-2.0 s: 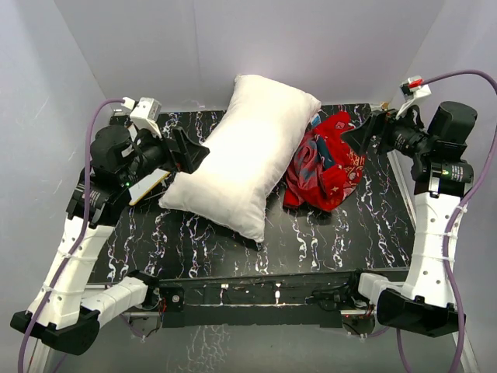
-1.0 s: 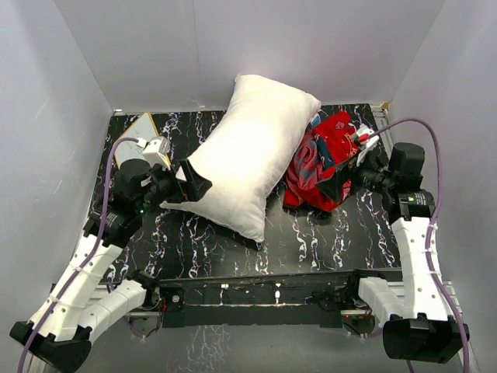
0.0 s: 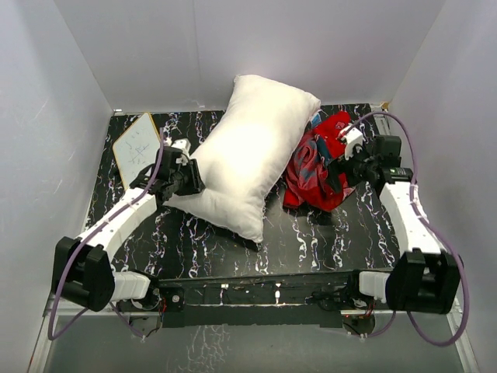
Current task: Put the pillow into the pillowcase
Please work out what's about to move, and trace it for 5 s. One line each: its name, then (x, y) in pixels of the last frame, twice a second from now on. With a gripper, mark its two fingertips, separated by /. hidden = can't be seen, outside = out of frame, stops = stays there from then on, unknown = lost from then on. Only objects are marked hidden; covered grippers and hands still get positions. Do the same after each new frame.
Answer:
white pillow: (245, 158) (262, 159) (262, 159) (261, 159) (260, 159) (260, 159) (260, 159) (260, 159) (260, 159) (261, 159) (265, 157)
red patterned pillowcase: (325, 165) (339, 151) (349, 127) (347, 108) (348, 125) (346, 135) (321, 155) (284, 183) (284, 183) (287, 181) (315, 152)
robot's left gripper: (197, 187)/(203, 186) (247, 203)/(247, 203) (227, 197)/(243, 201) (260, 174)/(278, 189) (315, 182)/(337, 201) (337, 177)/(337, 177) (253, 170)/(262, 175) (201, 214)/(221, 214) (209, 187)/(237, 192) (203, 181)/(226, 182) (232, 140)/(232, 140)
robot's right gripper: (326, 180)/(344, 168) (374, 130)/(375, 129) (381, 113)/(382, 112) (391, 23)/(392, 21) (381, 44)/(382, 42) (380, 47)/(381, 45) (272, 108)/(272, 106) (289, 174)/(297, 150) (311, 218)/(317, 191) (324, 232)/(326, 224) (353, 103)/(354, 102)

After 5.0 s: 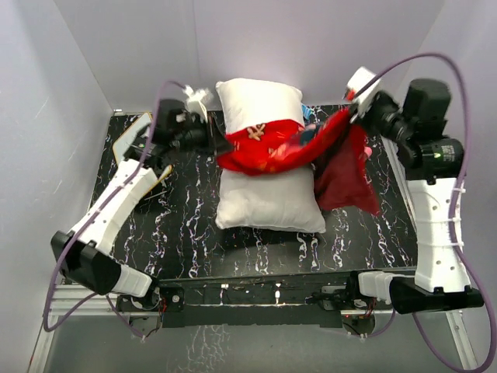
white pillow: (266, 156) (259, 161) (259, 160) (259, 160) (259, 160) (259, 160) (260, 160) (260, 161) (251, 172) (237, 188) (235, 192)
red patterned pillowcase: (315, 158) (322, 126) (330, 157) (328, 172) (303, 177) (300, 181) (300, 181) (302, 181) (318, 187) (340, 194) (346, 196)
robot's left gripper: (232, 148)/(232, 148) (191, 103)/(191, 103) (209, 134)/(209, 134) (249, 139)/(249, 139) (211, 127)/(233, 120) (193, 183)/(214, 184) (208, 193)/(227, 191) (222, 185)/(223, 185) (202, 194)/(202, 194) (188, 200)/(201, 202) (253, 191)/(267, 198)
robot's right gripper: (350, 111)/(350, 110) (424, 21)/(425, 20) (447, 34)/(449, 33) (409, 73)/(410, 72) (356, 108)/(380, 92) (314, 190)/(326, 168) (306, 202)/(314, 181) (304, 189)/(305, 188) (365, 179)/(365, 179) (359, 196)/(373, 180) (343, 192)/(356, 169)

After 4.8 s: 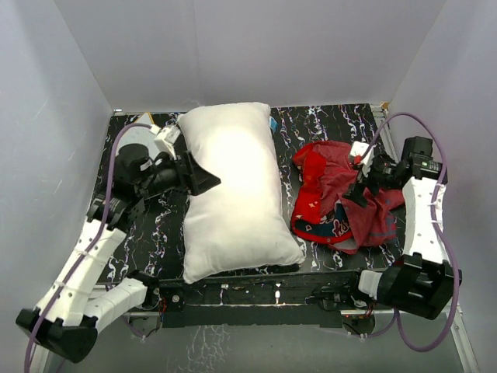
white pillow: (235, 192) (235, 192) (235, 192) (235, 192) (235, 193) (235, 194) (233, 194) (227, 190) (222, 186) stops
red patterned pillowcase: (346, 196) (346, 196) (347, 196) (337, 189) (330, 186) (330, 186) (333, 187) (335, 186) (334, 185) stops
yellow-framed whiteboard: (142, 159) (142, 159) (142, 159) (142, 159) (142, 159) (142, 159) (142, 159) (136, 161) (131, 163) stops
robot's left gripper: (209, 179)/(219, 181) (285, 198)/(306, 211) (296, 208)/(308, 216) (277, 121)/(278, 121) (241, 122)/(262, 120) (193, 159)/(217, 162) (185, 185)/(209, 183) (197, 201)/(200, 201) (198, 195)/(216, 194) (239, 203)/(256, 216) (264, 201)/(276, 228)
robot's right gripper: (342, 194)/(352, 168) (380, 196)/(401, 182) (370, 218)/(387, 204) (355, 213)/(356, 212) (329, 201)/(338, 182) (296, 194)/(305, 176) (267, 180)/(276, 171) (240, 168)/(241, 167) (278, 150)/(290, 137) (314, 199)/(329, 186) (312, 213)/(322, 203)

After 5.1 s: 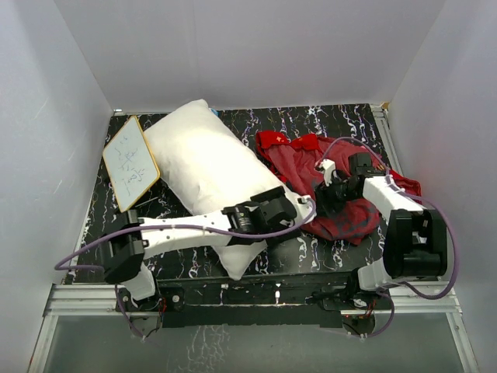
white pillow: (221, 184) (219, 172) (215, 163) (214, 162) (213, 162) (214, 167) (214, 168) (212, 164) stops
red patterned pillowcase: (332, 185) (342, 182) (351, 189) (350, 191) (348, 192) (333, 183) (325, 187) (327, 187) stops
robot's left gripper: (266, 199)/(276, 225) (267, 188)/(268, 188) (263, 179)/(263, 179) (252, 170)/(252, 170) (241, 159)/(241, 160) (245, 173)/(245, 173) (245, 177)/(246, 177) (240, 161)/(241, 161) (236, 152)/(237, 153) (234, 153)/(234, 154) (229, 157)/(229, 157)
robot's right gripper: (312, 214)/(321, 206) (365, 190)/(365, 190) (377, 188)/(390, 182) (310, 196)/(317, 176) (315, 180)/(325, 169) (321, 138)/(322, 137) (305, 139)/(319, 128) (287, 162)/(291, 158) (284, 165)/(289, 161) (293, 177)/(296, 174) (300, 178)/(303, 175)

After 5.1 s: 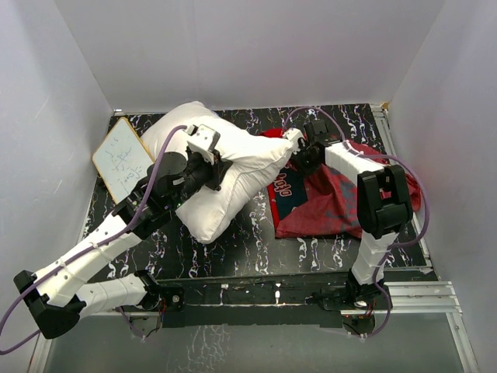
white pillow: (209, 164) (208, 166) (207, 168) (209, 169) (211, 169) (209, 162) (208, 152) (211, 146) stops
robot's left gripper: (228, 159)/(229, 159) (228, 164)/(228, 164) (227, 165)/(228, 165) (229, 167)/(229, 167) (240, 173)/(240, 173) (250, 181)/(250, 181) (262, 158)/(262, 158) (267, 141)/(268, 141) (275, 144)/(296, 145) (258, 160)/(266, 168) (255, 226)/(261, 231)
robot's right gripper: (301, 175)/(304, 172) (300, 180)/(303, 177) (303, 177)/(306, 174) (303, 173)/(304, 172) (304, 163)/(304, 163) (305, 155)/(305, 155) (296, 147)/(296, 147) (282, 139)/(282, 139) (288, 137)/(289, 137) (290, 144)/(290, 144) (290, 152)/(290, 152)

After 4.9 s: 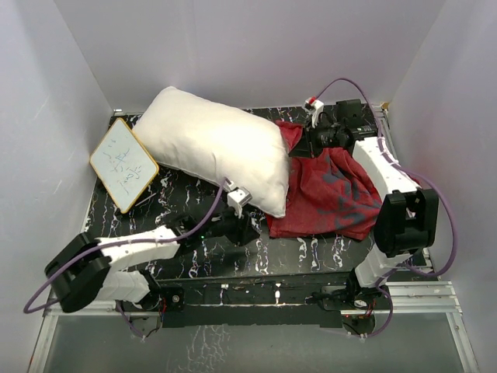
white pillow: (214, 147) (214, 145) (213, 139) (214, 137) (208, 133) (212, 131) (215, 131) stops
red patterned pillowcase: (329, 186) (330, 185) (331, 176) (333, 169) stops
robot's left gripper: (253, 227)/(259, 232) (268, 197)/(268, 197) (272, 181)/(272, 181) (276, 173)/(276, 173) (264, 175)/(264, 175) (278, 175)/(278, 175) (271, 190)/(282, 194) (237, 181)/(256, 183) (216, 171)/(232, 158) (226, 166)/(232, 157) (238, 161)/(238, 161)
robot's right gripper: (290, 153)/(290, 153) (289, 155)/(289, 154) (290, 148)/(290, 147) (290, 138)/(290, 138) (288, 148)/(288, 148) (283, 142)/(283, 142) (285, 130)/(285, 130) (283, 130)/(288, 128) (292, 153)/(301, 143) (281, 181)/(291, 175) (277, 173)/(277, 173)

